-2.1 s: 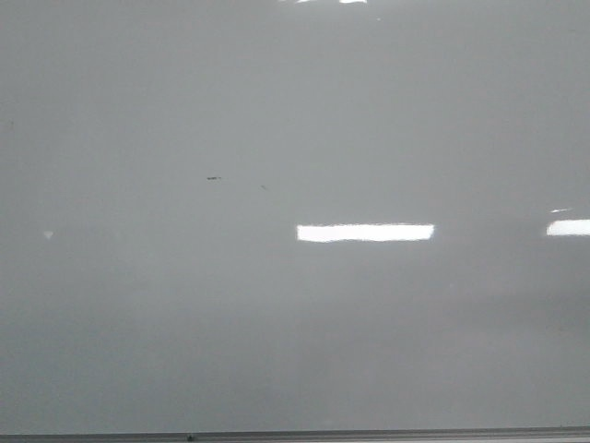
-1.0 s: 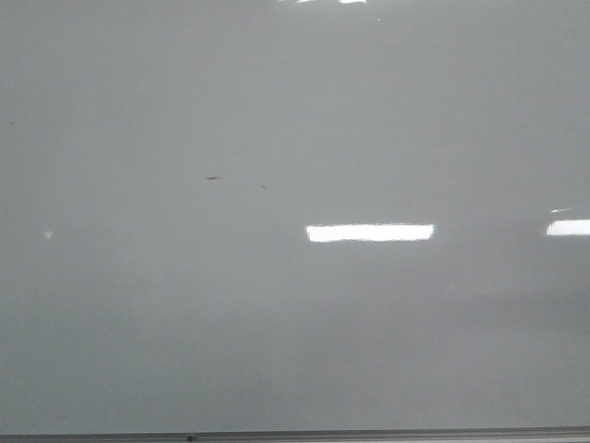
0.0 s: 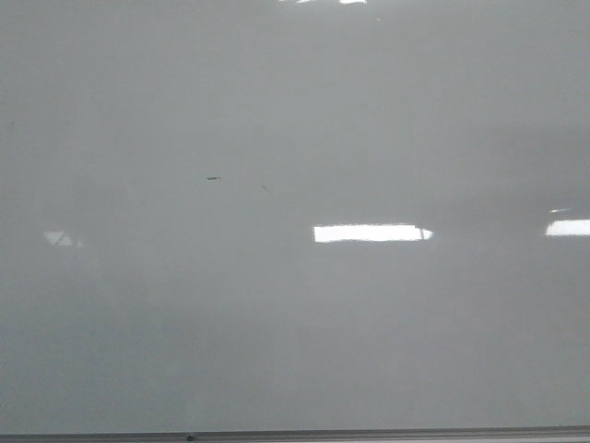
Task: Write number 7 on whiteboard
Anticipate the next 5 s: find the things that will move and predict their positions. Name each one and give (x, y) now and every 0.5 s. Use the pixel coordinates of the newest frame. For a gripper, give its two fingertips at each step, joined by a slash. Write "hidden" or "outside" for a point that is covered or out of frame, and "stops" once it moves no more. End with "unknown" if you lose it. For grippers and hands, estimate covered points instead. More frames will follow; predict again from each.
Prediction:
black whiteboard marker with red attachment: hidden hidden hidden hidden hidden hidden hidden (102, 101) (68, 30) (69, 29) (72, 26)
left gripper: outside outside outside outside outside outside outside (96, 193)/(110, 161) (83, 146)/(100, 103) (84, 145)/(100, 103) (87, 143)/(103, 100)

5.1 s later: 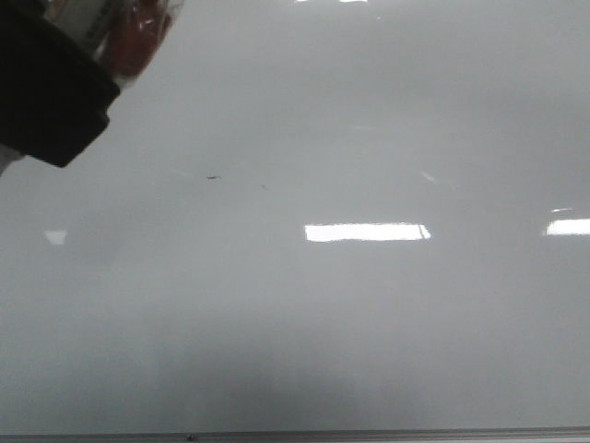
black whiteboard marker with red attachment: (73, 26) (298, 53) (347, 51) (312, 78) (309, 123) (305, 167) (210, 101) (83, 20) (9, 21) (14, 67) hidden
left gripper: (88, 142)/(103, 100) outside outside outside outside outside outside outside (18, 136)/(29, 93) (19, 166)/(29, 127) outside
right gripper: outside (338, 33)/(320, 14) (368, 42)/(358, 22) (329, 67)/(319, 47) (323, 111)/(313, 91) (318, 154)/(308, 134) outside outside outside outside outside

